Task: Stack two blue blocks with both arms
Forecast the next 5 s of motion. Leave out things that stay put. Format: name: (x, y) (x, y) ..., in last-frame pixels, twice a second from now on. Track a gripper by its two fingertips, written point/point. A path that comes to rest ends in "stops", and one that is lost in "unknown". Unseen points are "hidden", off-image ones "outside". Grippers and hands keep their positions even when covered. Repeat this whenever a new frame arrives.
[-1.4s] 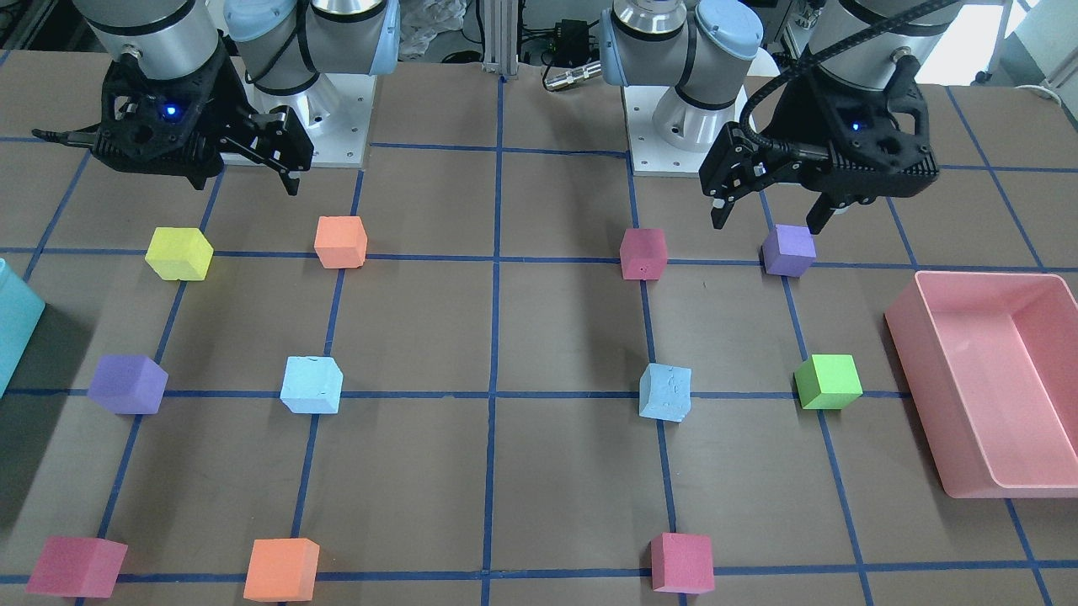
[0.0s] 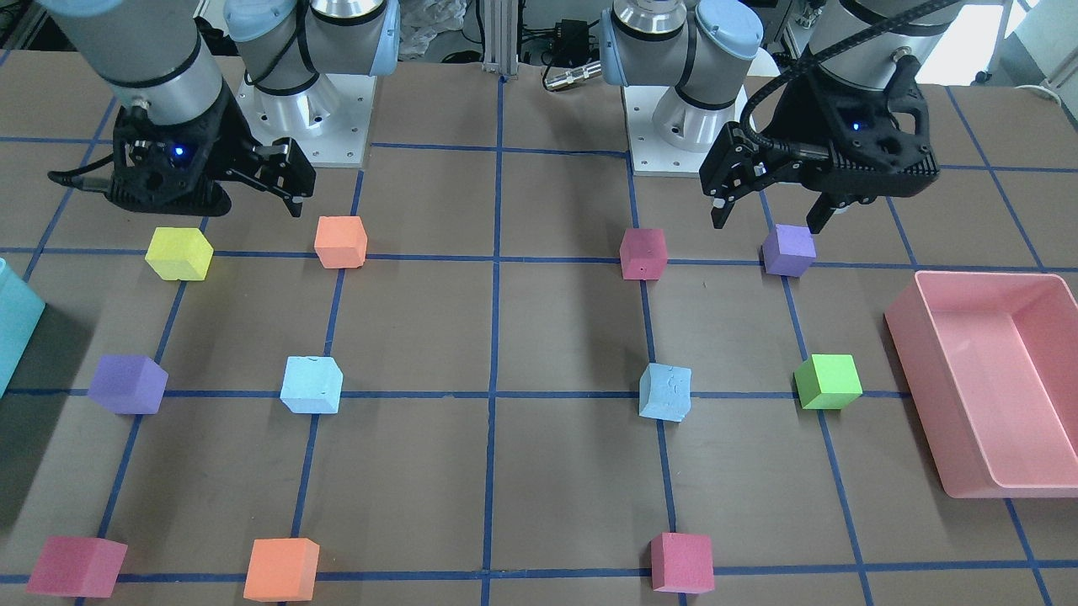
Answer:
light blue block: (312, 385) (312, 385) (312, 385) (312, 385) (314, 386) (330, 394) (358, 407) (430, 408) (474, 410) (483, 415) (490, 419)
robot's left gripper: (808, 227)/(720, 223) (807, 227)/(720, 223) (803, 231)/(717, 227) (783, 280)/(704, 278) (741, 333)/(674, 332) (726, 364)/(663, 363) (715, 385)/(654, 382) (700, 385)/(640, 381) (695, 383)/(636, 378) (687, 384)/(640, 380) (677, 389)/(645, 386)
robot's right gripper: (297, 212)/(215, 208) (305, 306)/(230, 302) (325, 353)/(258, 350) (334, 379)/(270, 375) (344, 385)/(282, 382) (335, 389)/(298, 388) (374, 402)/(333, 401) (467, 405)/(428, 401) (500, 401)/(463, 397) (515, 413)/(478, 410) (514, 415)/(475, 411)

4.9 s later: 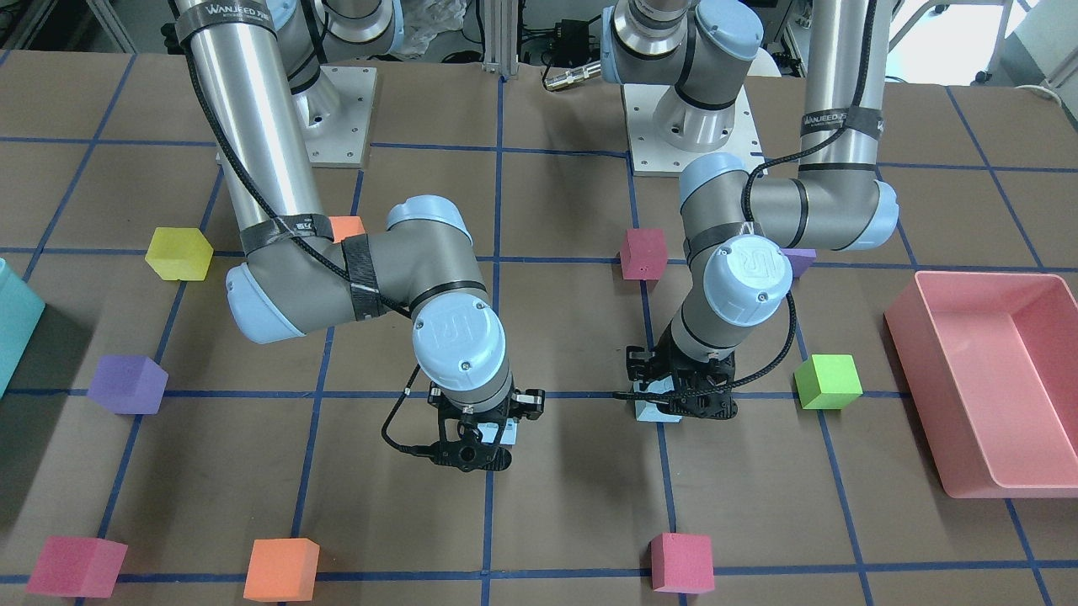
light blue block: (660, 396) (657, 408) (650, 419) (584, 408) (522, 399) (506, 398) (490, 397) stops
robot's left gripper: (679, 388)/(645, 385) (676, 396)/(646, 393) (670, 408)/(638, 406) (607, 395)/(573, 396) (539, 386)/(505, 386) (513, 394)/(479, 393) (510, 394)/(477, 392) (517, 395)/(459, 394) (550, 388)/(478, 384) (696, 331)/(615, 324) (798, 213)/(712, 208)
robot's right gripper: (515, 415)/(477, 411) (523, 415)/(461, 408) (478, 419)/(408, 409) (348, 347)/(265, 342) (305, 298)/(218, 291) (301, 293)/(213, 285) (292, 274)/(202, 266) (291, 259)/(201, 251) (288, 257)/(199, 248) (276, 255)/(185, 251) (263, 249)/(171, 247)

